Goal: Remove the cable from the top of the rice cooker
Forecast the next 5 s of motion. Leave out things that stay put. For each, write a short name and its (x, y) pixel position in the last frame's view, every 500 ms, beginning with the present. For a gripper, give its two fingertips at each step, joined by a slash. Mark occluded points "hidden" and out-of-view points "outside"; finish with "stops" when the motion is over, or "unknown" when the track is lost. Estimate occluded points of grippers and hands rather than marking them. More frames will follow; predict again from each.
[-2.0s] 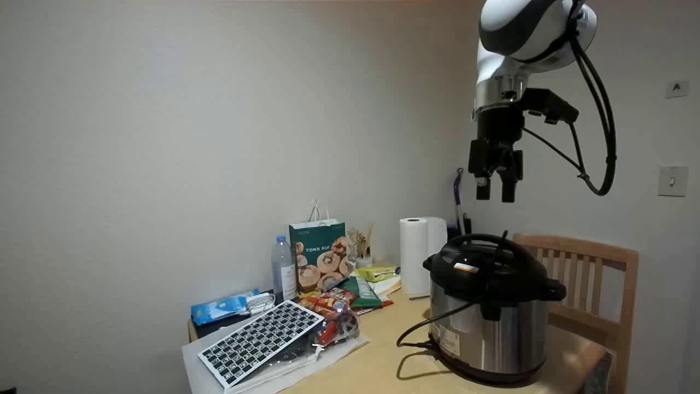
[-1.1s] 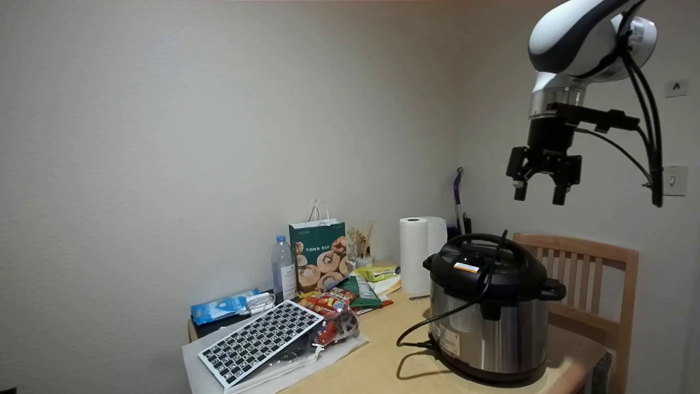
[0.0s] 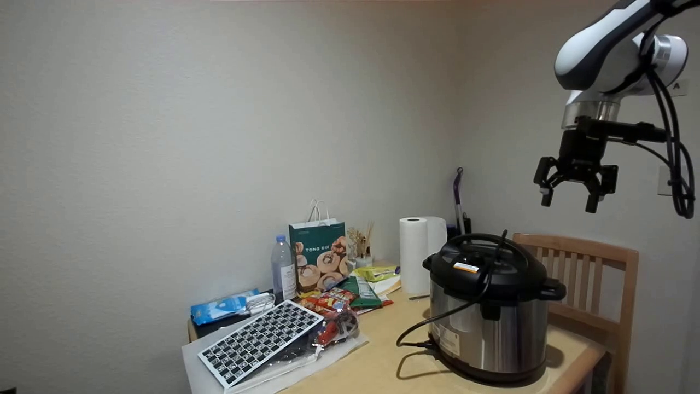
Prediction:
gripper: (589, 213)/(548, 208) (599, 231)/(557, 226) (591, 229)/(550, 225) (553, 218)/(518, 215) (551, 219)/(516, 216) (529, 224)/(496, 221) (524, 230)/(493, 230) (514, 242)/(480, 238) (511, 244)/(485, 241) (501, 238)/(492, 237) (489, 219)/(485, 218)

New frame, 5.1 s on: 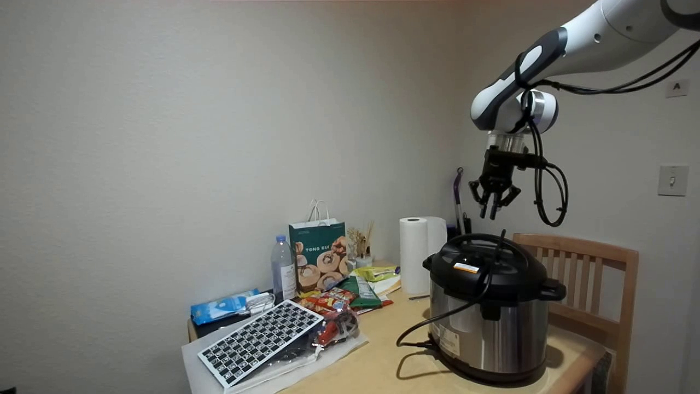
black power cable: (460, 305) (460, 305) (460, 305) (460, 305) (460, 305) (461, 305) (463, 304) (460, 289) (441, 285) (420, 288) (396, 303)
gripper: (492, 220)/(483, 219) (492, 221)/(483, 219) (503, 229)/(477, 225) (511, 230)/(476, 225) (510, 244)/(476, 237) (496, 250)/(479, 246) (482, 243)/(479, 242) (458, 220)/(455, 219) (410, 217)/(407, 217) (406, 219)/(402, 219) (354, 249)/(351, 249)

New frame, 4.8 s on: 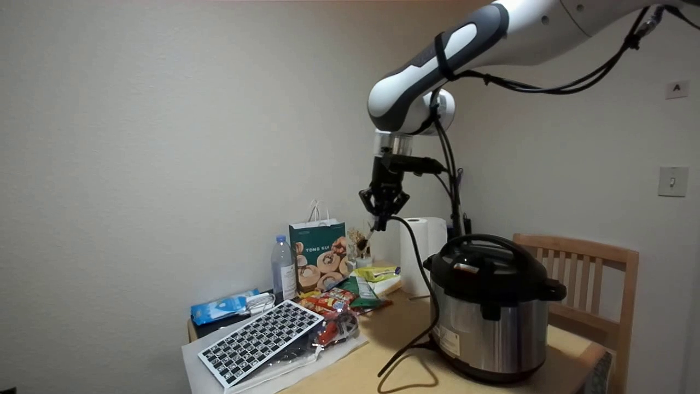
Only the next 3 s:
black power cable: (409, 296) (377, 315) (365, 323) (365, 335) (370, 349) (385, 360) (392, 362)
gripper: (383, 230)/(380, 230) (323, 278)/(320, 279) (317, 282)/(313, 283) (310, 319)/(307, 319) (321, 318)/(317, 318) (337, 346)/(332, 346) (350, 345)/(327, 349)

